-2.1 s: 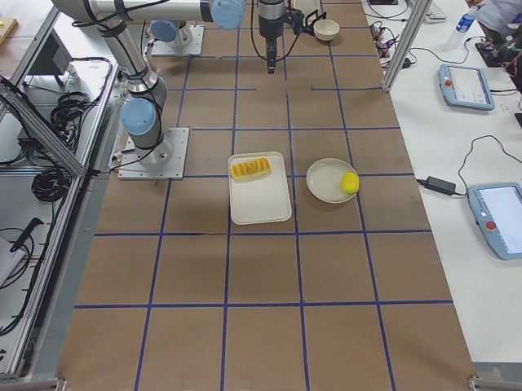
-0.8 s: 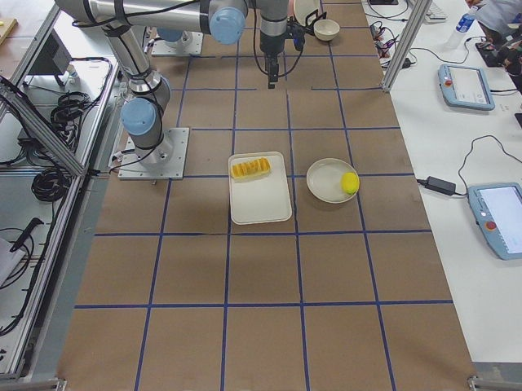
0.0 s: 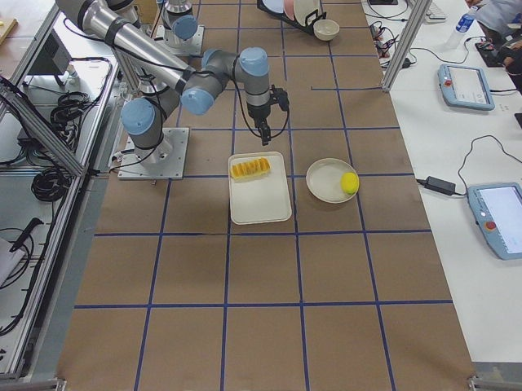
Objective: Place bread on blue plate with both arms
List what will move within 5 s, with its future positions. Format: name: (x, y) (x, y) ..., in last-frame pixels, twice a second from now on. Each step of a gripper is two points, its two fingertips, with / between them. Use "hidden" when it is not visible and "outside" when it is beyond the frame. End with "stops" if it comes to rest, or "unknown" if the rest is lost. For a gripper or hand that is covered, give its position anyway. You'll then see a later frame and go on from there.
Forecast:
yellow ridged bread loaf: (250, 168) (250, 168) (250, 168) (250, 168) (250, 168) (250, 168) (250, 161) (255, 146) (264, 126) (269, 108) (269, 92)
black two-finger gripper: (266, 145)/(263, 138) (266, 161)/(262, 153) (264, 171)/(260, 161) (261, 176)/(256, 164) (259, 179)/(254, 166) (258, 180)/(253, 166) (258, 173)/(254, 160) (263, 159)/(260, 146) (271, 140)/(268, 128) (275, 123)/(273, 110) (275, 107)/(273, 94)

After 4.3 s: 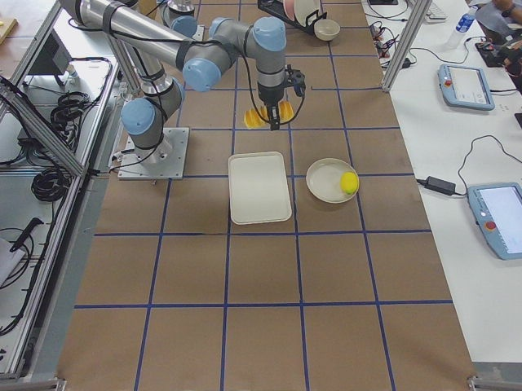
yellow ridged bread loaf: (268, 115) (269, 99) (270, 83) (271, 67) (276, 67) (279, 70) (280, 75) (280, 80) (281, 82) (281, 84) (282, 86)
black two-finger gripper: (275, 129)/(272, 116) (275, 113)/(273, 100) (275, 97)/(273, 84) (275, 81)/(274, 68) (280, 80)/(280, 68) (283, 82)/(282, 70) (283, 87)/(283, 75) (284, 91)/(283, 80) stops

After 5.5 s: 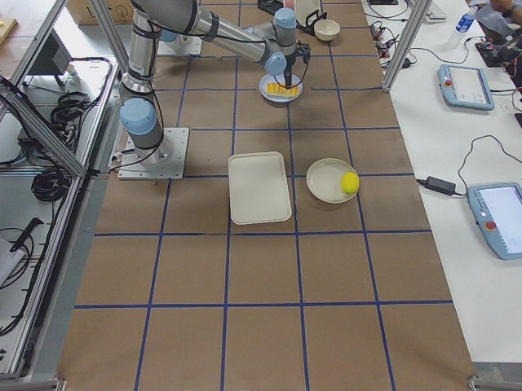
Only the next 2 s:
black two-finger gripper: (289, 89)/(288, 79) (297, 80)/(296, 71) (293, 75)/(293, 67) (282, 72)/(282, 65) (272, 70)/(272, 64)

